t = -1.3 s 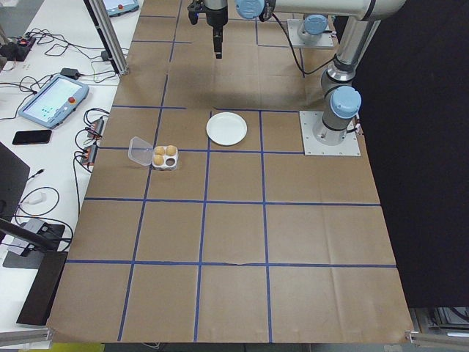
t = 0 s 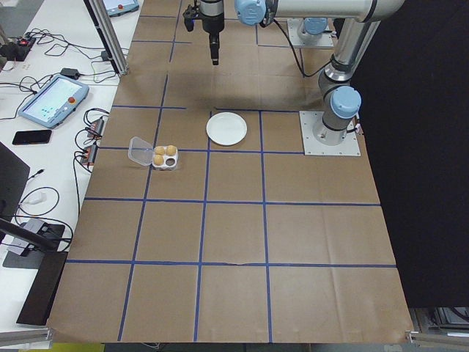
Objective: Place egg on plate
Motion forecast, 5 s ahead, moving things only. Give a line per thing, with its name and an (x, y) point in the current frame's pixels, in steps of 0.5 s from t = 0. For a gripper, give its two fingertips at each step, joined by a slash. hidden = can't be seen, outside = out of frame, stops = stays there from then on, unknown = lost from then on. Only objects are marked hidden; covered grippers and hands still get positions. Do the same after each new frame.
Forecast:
robot's left gripper: (215, 65)/(215, 50) (196, 99)/(197, 81) (158, 126)/(161, 107) (153, 132)/(156, 114) (160, 142)/(162, 126) (168, 153)/(170, 136) (169, 159)/(173, 143) (171, 157)/(174, 146) (172, 155)/(173, 149) (172, 151)/(172, 151) (170, 147)/(170, 147)

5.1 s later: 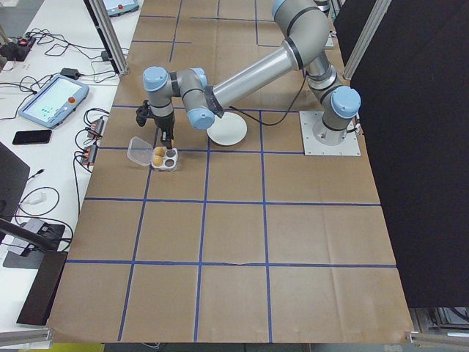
brown egg: (168, 142) (185, 133) (202, 124) (218, 116) (219, 120) (219, 123) (220, 124) (222, 123) (222, 120) stops
robot's left gripper: (170, 144)/(170, 144) (182, 127)/(182, 127) (202, 109)/(202, 109) (219, 118)/(218, 115) (222, 124)/(220, 111) (216, 117)/(213, 103) (193, 117)/(191, 102) (169, 137)/(168, 120) (159, 149)/(164, 132) (153, 151)/(168, 137) (147, 153)/(167, 143)

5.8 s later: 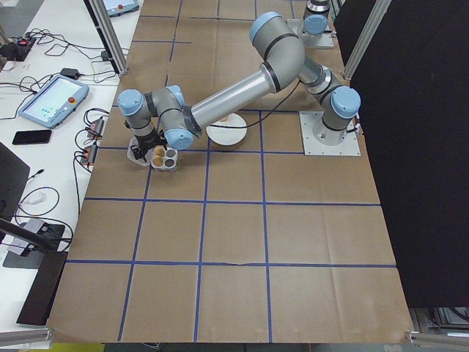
brown egg: (158, 160) (158, 160) (158, 160) (158, 160) (158, 160) (158, 160) (158, 160) (157, 160) (157, 159) (159, 156) (168, 143)
robot's left gripper: (146, 160)/(165, 149) (147, 162)/(167, 152) (149, 164)/(168, 154) (151, 164)/(167, 156) (153, 166)/(166, 160) (152, 166)/(166, 160) (152, 165)/(165, 159) (153, 163)/(163, 158) (156, 163)/(161, 160) (154, 160)/(159, 158) (164, 143)/(168, 141)

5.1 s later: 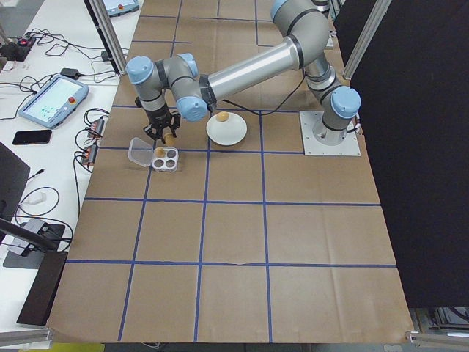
brown egg: (169, 140) (187, 136) (206, 132) (221, 128) (212, 131) stops
robot's left gripper: (169, 139)/(173, 137) (210, 121)/(213, 118) (222, 127)/(226, 122) (215, 129)/(228, 118) (209, 123)/(223, 113) (195, 113)/(210, 103) (180, 115)/(190, 101) (171, 133)/(174, 117) (150, 147)/(152, 130) (151, 150)/(153, 134) (154, 158)/(156, 141)

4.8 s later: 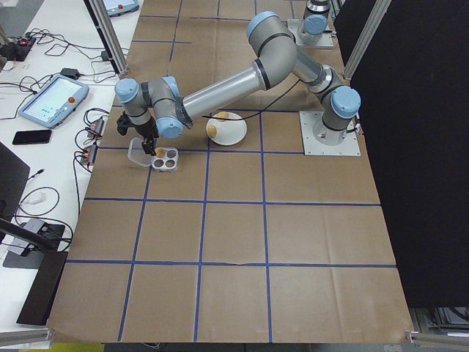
brown egg: (159, 152) (159, 152) (159, 152) (159, 152) (160, 151) (168, 142) (181, 129) (193, 115) (202, 114) (209, 118) (215, 122)
robot's left gripper: (154, 155)/(156, 138) (155, 160)/(157, 143) (157, 158)/(159, 145) (158, 157)/(159, 147) (159, 155)/(160, 149) (160, 152)/(160, 151) (161, 142)/(161, 141) (184, 119)/(184, 118) (216, 107)/(216, 106) (221, 122)/(219, 112) (218, 123)/(216, 109)

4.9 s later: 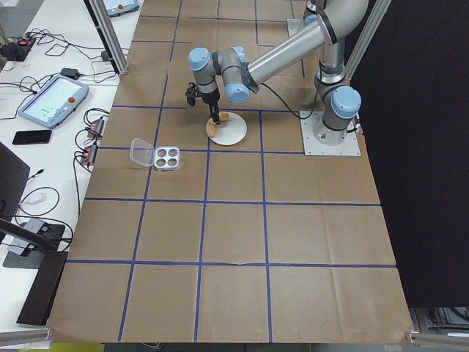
robot's left gripper: (218, 124)/(216, 110) (220, 107)/(217, 92) (235, 84)/(231, 69) (228, 63)/(224, 49) (214, 60)/(212, 46) (213, 59)/(212, 45) (210, 61)/(210, 46) (209, 62)/(209, 47) (208, 61)/(208, 47) stops

